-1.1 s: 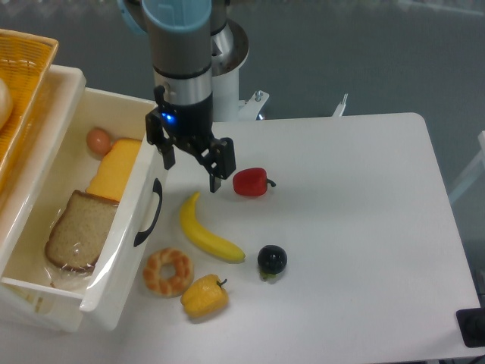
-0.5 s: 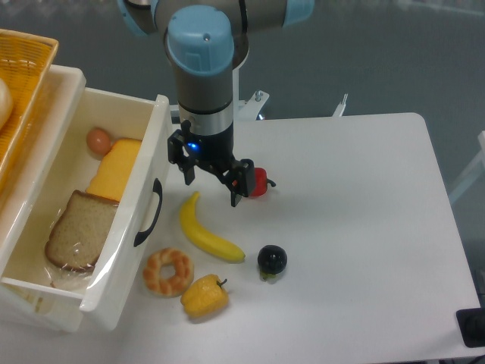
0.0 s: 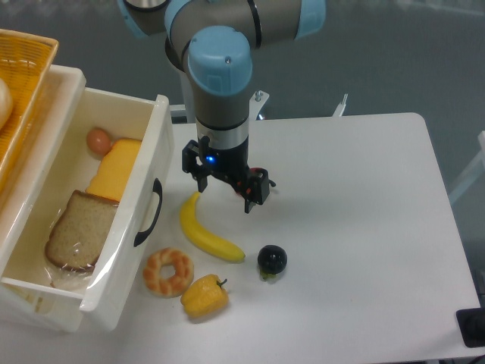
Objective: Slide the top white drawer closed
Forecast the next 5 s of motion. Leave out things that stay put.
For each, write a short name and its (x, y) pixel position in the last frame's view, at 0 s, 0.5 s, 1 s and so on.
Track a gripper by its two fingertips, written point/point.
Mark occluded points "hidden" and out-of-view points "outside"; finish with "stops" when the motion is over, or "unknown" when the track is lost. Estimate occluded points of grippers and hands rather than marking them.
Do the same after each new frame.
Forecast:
white drawer with black handle: (95, 208) (95, 208) (95, 208) (95, 208) (95, 208) (95, 208) (95, 208) (93, 207) (88, 206) (79, 203) (69, 200)
brown egg: (99, 141) (99, 141) (99, 141) (99, 141) (99, 141) (99, 141) (99, 141) (98, 141) (92, 139) (80, 137) (67, 135)
orange cheese slice: (116, 171) (116, 171) (116, 171) (116, 171) (116, 171) (116, 171) (116, 171) (115, 171) (108, 169) (96, 167) (80, 164)
bread slice: (82, 231) (82, 231) (82, 231) (82, 231) (82, 231) (82, 231) (82, 231) (80, 231) (74, 229) (61, 227) (46, 224)
gripper: (247, 209)/(205, 190) (250, 214)/(207, 196) (252, 222)/(207, 211) (251, 229)/(207, 219) (238, 237)/(195, 226) (229, 240)/(187, 230) (219, 240)/(177, 228) (215, 240)/(173, 227) (209, 238)/(167, 224) (194, 235)/(152, 220) (180, 236)/(138, 218)

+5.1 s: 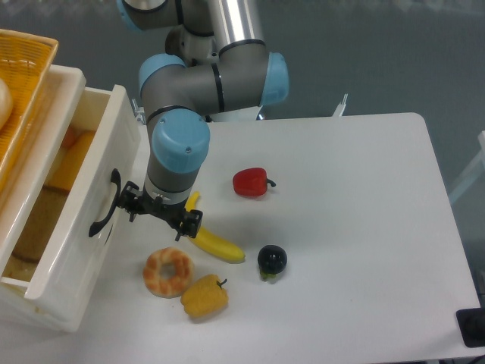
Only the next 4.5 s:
white drawer with black handle: (67, 199) (59, 197) (53, 195) (50, 194) stops
orange cheese slice: (77, 163) (65, 161) hidden hidden hidden hidden hidden hidden hidden hidden
bread slice: (42, 223) (31, 220) hidden hidden hidden hidden hidden hidden hidden hidden
gripper: (177, 236)/(135, 218) (164, 237)/(122, 218) (155, 236)/(114, 216) (152, 237)/(111, 217) (152, 238)/(112, 217) (151, 237)/(111, 216) (149, 237)/(108, 216) (157, 240)/(117, 218) (220, 243)/(179, 219) (288, 229)/(249, 201)

